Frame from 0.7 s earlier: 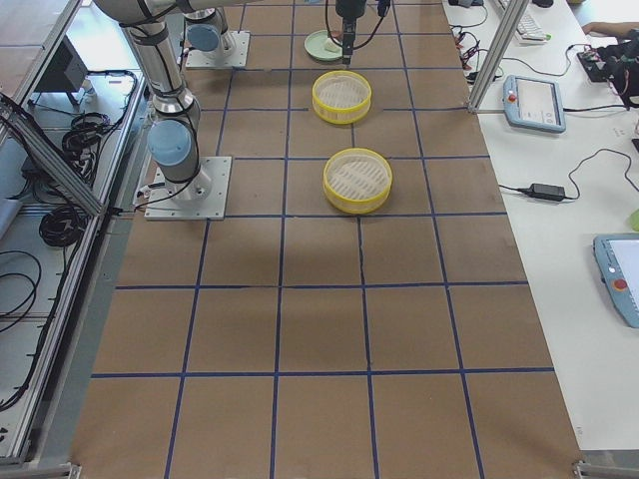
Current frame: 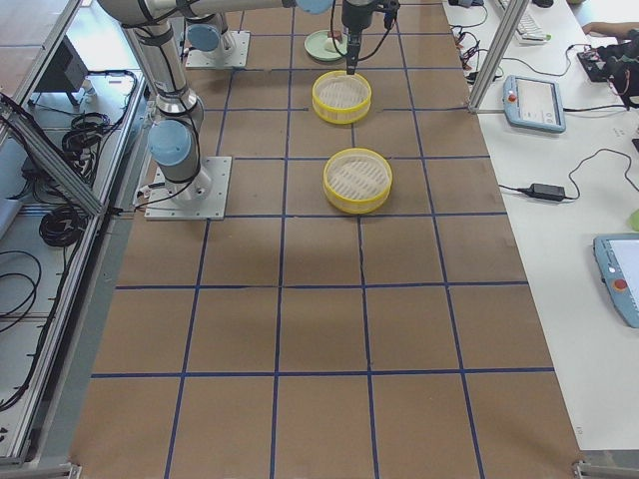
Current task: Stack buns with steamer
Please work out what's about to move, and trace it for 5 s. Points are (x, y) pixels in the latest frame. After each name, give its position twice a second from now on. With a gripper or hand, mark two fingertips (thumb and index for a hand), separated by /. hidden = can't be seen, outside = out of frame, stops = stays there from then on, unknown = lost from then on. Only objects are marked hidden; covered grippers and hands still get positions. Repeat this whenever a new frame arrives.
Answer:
yellow steamer basket: (357, 181) (357, 181) (357, 181) (357, 181) (357, 181) (358, 180) (358, 180) (359, 160) (360, 133) (356, 93) (350, 90)
white bun: (332, 46) (332, 46) (332, 46) (334, 45) (336, 44) (340, 50) (345, 76) hidden hidden hidden hidden
right gripper: (350, 75)/(350, 71) (357, 126)/(358, 121) (363, 178)/(365, 171) (365, 195)/(366, 188) (365, 202)/(366, 196) (366, 207)/(366, 202) (367, 206)/(367, 202) (367, 185)/(367, 181) (367, 156)/(367, 152) (359, 113)/(359, 109) (352, 109)/(352, 105)
left gripper: outside outside (332, 45)/(335, 42) (333, 44)/(337, 41) (336, 43)/(338, 40) (339, 49)/(341, 46) (344, 75)/(345, 72) (346, 75)/(347, 71) (349, 62)/(350, 58) outside outside
human hand: (590, 34)/(582, 29) (590, 34)/(582, 29) (590, 34)/(582, 29) (590, 34)/(582, 29) (590, 34)/(582, 29) (590, 34)/(582, 29) (590, 34)/(582, 29) (594, 28)/(587, 24) (598, 23)/(591, 19) outside outside

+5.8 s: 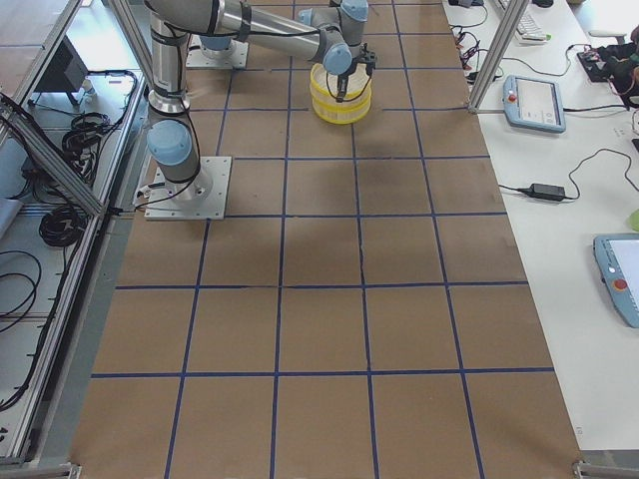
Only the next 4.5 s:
right gripper: (340, 102)/(340, 99) (340, 103)/(340, 99) (341, 102)/(341, 98) (343, 102)/(343, 98) (344, 102)/(345, 97) (344, 99)/(345, 94) (336, 87)/(337, 82) (329, 75)/(330, 71) (326, 69)/(326, 65) (326, 69)/(326, 65)

